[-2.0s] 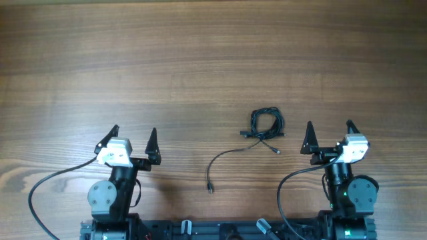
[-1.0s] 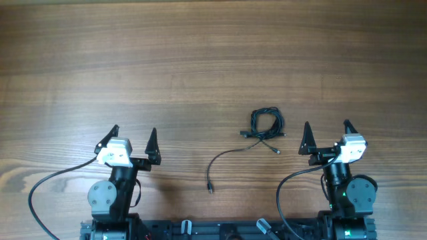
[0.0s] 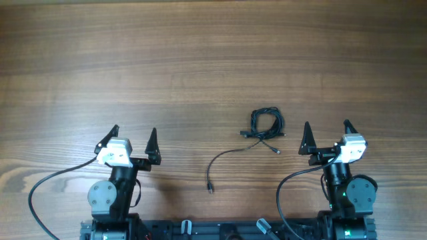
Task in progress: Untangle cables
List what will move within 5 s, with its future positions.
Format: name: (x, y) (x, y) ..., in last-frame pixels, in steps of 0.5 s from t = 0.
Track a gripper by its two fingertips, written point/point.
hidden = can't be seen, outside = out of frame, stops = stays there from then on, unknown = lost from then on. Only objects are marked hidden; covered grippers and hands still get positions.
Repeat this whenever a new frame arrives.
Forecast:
robot's left gripper: (118, 126)/(153, 129) (118, 126)/(153, 129) (118, 126)/(153, 129) (117, 127)/(152, 129) (130, 122)/(163, 130) (130, 113)/(162, 116) (155, 111)/(179, 108) (189, 114)/(212, 109) (201, 117)/(228, 117) (173, 118)/(204, 112) (172, 120)/(204, 115)
robot's right gripper: (307, 123)/(344, 121) (307, 123)/(344, 121) (307, 123)/(344, 121) (307, 123)/(344, 121) (307, 123)/(344, 121) (307, 123)/(344, 121) (307, 123)/(344, 121) (307, 123)/(344, 121) (307, 123)/(344, 121) (298, 125)/(311, 126) (288, 131)/(301, 138)

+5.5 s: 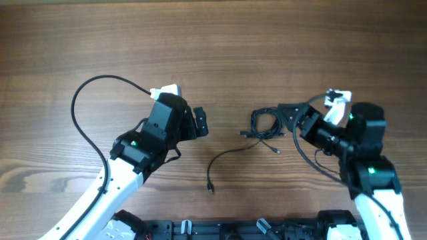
tangled black cable bundle: (261, 131) (260, 131) (259, 131) (235, 130) (212, 133) (209, 138) (210, 144) (211, 151) (220, 152) (220, 150) (216, 146)
robot's left gripper: (171, 120)/(204, 115) (171, 121)/(204, 115) (171, 121)/(204, 115) (172, 120)/(204, 114) (181, 130)/(204, 128) (188, 125)/(209, 124) (191, 133)/(209, 138) (182, 131)/(203, 137) (179, 131)/(201, 137) (186, 117)/(210, 118) (186, 118)/(210, 117)
robot's right gripper: (278, 107)/(295, 119) (286, 104)/(302, 116) (277, 117)/(282, 119) (244, 119)/(245, 119) (224, 114)/(224, 114) (219, 127)/(220, 126) (220, 129)/(220, 128) (218, 131)/(219, 131) (219, 129)/(237, 127) (233, 136)/(246, 141) (234, 137)/(235, 138)

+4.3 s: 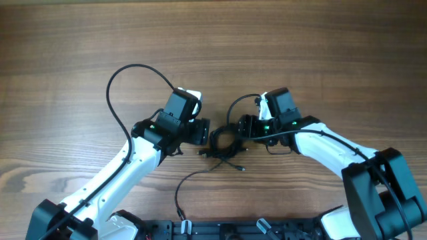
tangled black cable bundle: (220, 150) (220, 150) (210, 141) (202, 134) (203, 133) (192, 121) (183, 109) (188, 109) stops
robot's left gripper: (183, 123)/(206, 127) (186, 116)/(211, 117) (169, 123)/(198, 119) (170, 119)/(194, 119) (191, 124)/(191, 124) (169, 107)/(169, 107) (168, 107)/(169, 107) (173, 108)/(174, 108) (176, 103)/(177, 103) (175, 102)/(175, 101) (179, 106)/(179, 105)
robot's right gripper: (233, 131)/(250, 135) (235, 140)/(240, 143) (228, 130)/(228, 130) (212, 122)/(213, 122) (212, 122)/(212, 122) (206, 117)/(215, 117) (203, 130)/(216, 134) (217, 121)/(229, 119) (207, 137)/(224, 133) (194, 126)/(215, 122) (186, 124)/(196, 124)

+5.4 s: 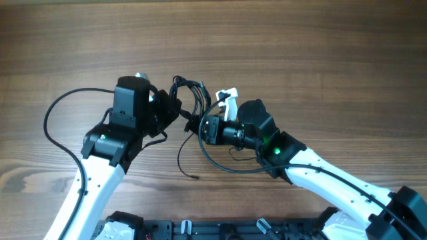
tangled black cable bundle: (189, 107) (187, 109) (183, 112) (190, 114) (203, 119) (205, 118) (201, 114) (198, 111) (197, 111) (196, 110) (200, 109)
robot's left gripper: (178, 104)/(178, 104) (174, 107)/(174, 107) (167, 109)/(167, 109) (172, 108)/(172, 108) (200, 113)/(200, 113) (198, 112)/(198, 112) (191, 107)/(191, 107) (191, 107)/(191, 107) (211, 112)/(211, 112) (186, 107)/(186, 107) (190, 104)/(190, 104)
robot's right gripper: (189, 125)/(190, 125) (187, 129)/(187, 129) (188, 120)/(190, 123) (190, 117)/(192, 119) (202, 112)/(203, 113) (208, 106)/(216, 110) (208, 125)/(214, 127) (201, 131)/(203, 132) (209, 118)/(211, 119) (214, 114)/(219, 117) (210, 121)/(211, 122)

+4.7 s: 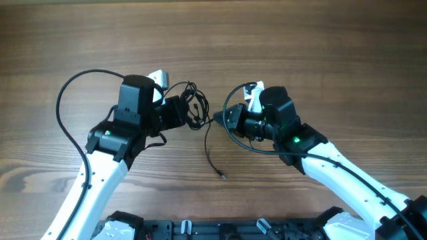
tangled black cable bundle: (195, 110) (204, 108) (209, 114) (203, 116) (190, 115) (192, 117) (200, 121) (202, 122) (196, 111) (196, 106) (192, 104)
robot's left gripper: (186, 107)/(186, 107) (193, 105)/(193, 105) (219, 105)/(219, 105) (177, 100)/(177, 100) (175, 108)/(175, 108) (184, 112)/(184, 112) (188, 112)/(188, 112) (189, 112)/(189, 112) (184, 104)/(184, 104) (181, 100)/(181, 100) (182, 99)/(182, 99)
robot's right gripper: (214, 117)/(216, 118) (208, 120)/(209, 121) (211, 110)/(219, 115) (219, 120)/(233, 125) (220, 129)/(242, 135) (223, 132)/(246, 137) (223, 133)/(246, 137) (224, 132)/(247, 135) (225, 135)/(244, 127) (215, 135)/(235, 123) (210, 134)/(228, 123)

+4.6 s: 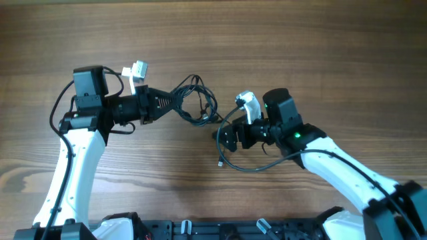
tangled black cable bundle: (196, 106) (190, 103) (185, 100) (179, 97) (180, 99) (181, 101) (203, 110) (206, 111) (219, 107) (210, 104) (193, 99)
robot's left gripper: (182, 99)/(182, 99) (182, 99)/(182, 99) (162, 93)/(162, 93) (162, 93)/(162, 93) (163, 94)/(163, 94) (165, 94)/(165, 94) (190, 102)/(190, 102) (197, 108)/(197, 108) (223, 112)/(223, 112) (215, 107)/(215, 107) (186, 93)/(186, 93)
robot's right gripper: (213, 135)/(232, 123) (212, 133)/(227, 124) (213, 138)/(213, 138) (211, 127)/(223, 117) (209, 117)/(209, 117) (205, 140)/(205, 140) (202, 129)/(202, 129) (207, 108)/(207, 108) (211, 106)/(211, 106) (206, 109)/(213, 111) (215, 111)/(225, 116)

